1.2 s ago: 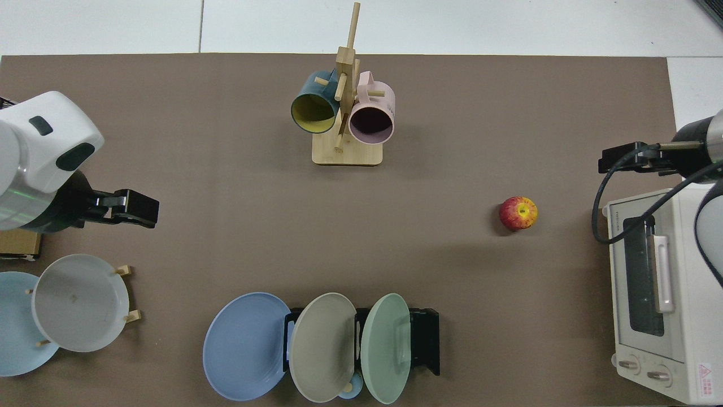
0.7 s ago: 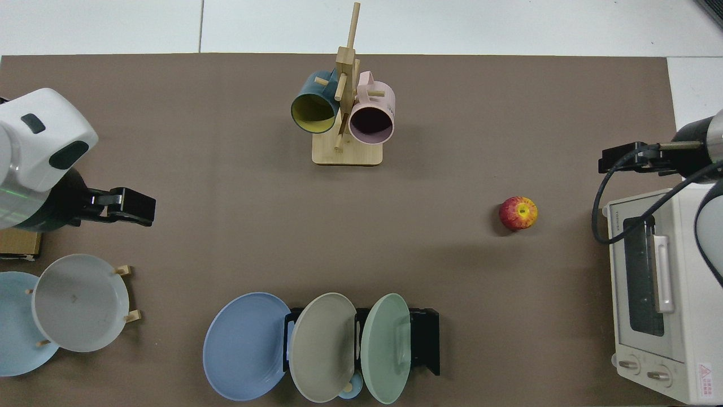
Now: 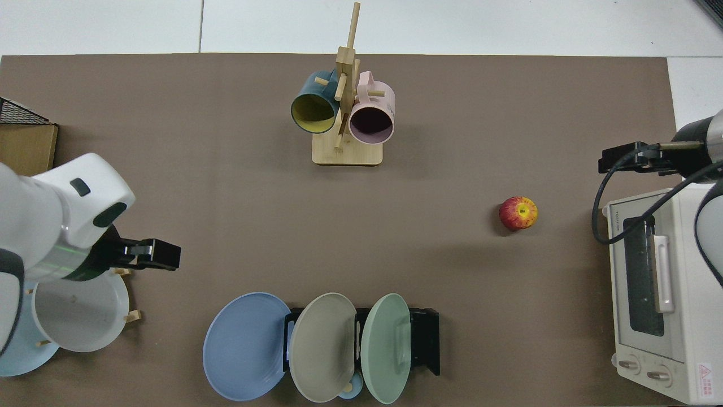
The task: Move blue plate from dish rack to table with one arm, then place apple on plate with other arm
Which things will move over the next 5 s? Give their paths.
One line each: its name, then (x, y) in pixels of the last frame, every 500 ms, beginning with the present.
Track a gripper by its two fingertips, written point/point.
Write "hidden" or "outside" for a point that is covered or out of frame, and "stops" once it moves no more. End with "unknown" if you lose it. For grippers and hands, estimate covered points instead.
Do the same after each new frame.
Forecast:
blue plate: (247, 346) (247, 346) (250, 347) (233, 325) (233, 252) (277, 226) (326, 222) stops
robot's left gripper: (171, 263)/(109, 264) (229, 305)/(181, 304) (246, 343)/(215, 340) (216, 336)/(208, 335) (193, 255)/(185, 255) (274, 223)/(268, 223) (293, 226)/(268, 225) (211, 212)/(159, 205) (161, 209)/(99, 200) (153, 209)/(91, 198) (148, 208)/(86, 197)
robot's right gripper: (660, 170)/(604, 167) (660, 170)/(604, 167) (660, 170)/(604, 167) (621, 161)/(565, 163) (555, 168)/(510, 171) (535, 200)/(495, 202) (536, 209)/(496, 212) (541, 207)/(501, 211) (544, 214)/(505, 217) (531, 213)/(499, 217) (490, 198)/(455, 202)

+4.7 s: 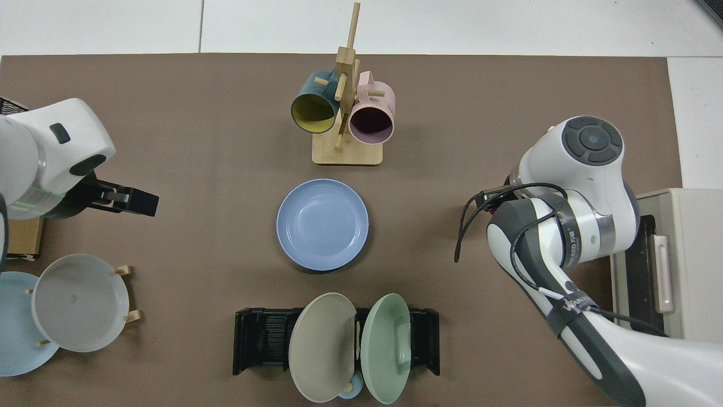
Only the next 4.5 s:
red apple: hidden (419, 215) (349, 218) hidden hidden hidden hidden (324, 246) stops
robot's right gripper: (522, 202)/(489, 208) (456, 209)/(420, 211) (367, 219)/(330, 217) (340, 229)/(306, 227) (338, 239)/(302, 238) (352, 218)/(308, 216) (423, 156)/(376, 158) (525, 123)/(479, 128) (587, 141)/(534, 146) (611, 167)/(555, 169)

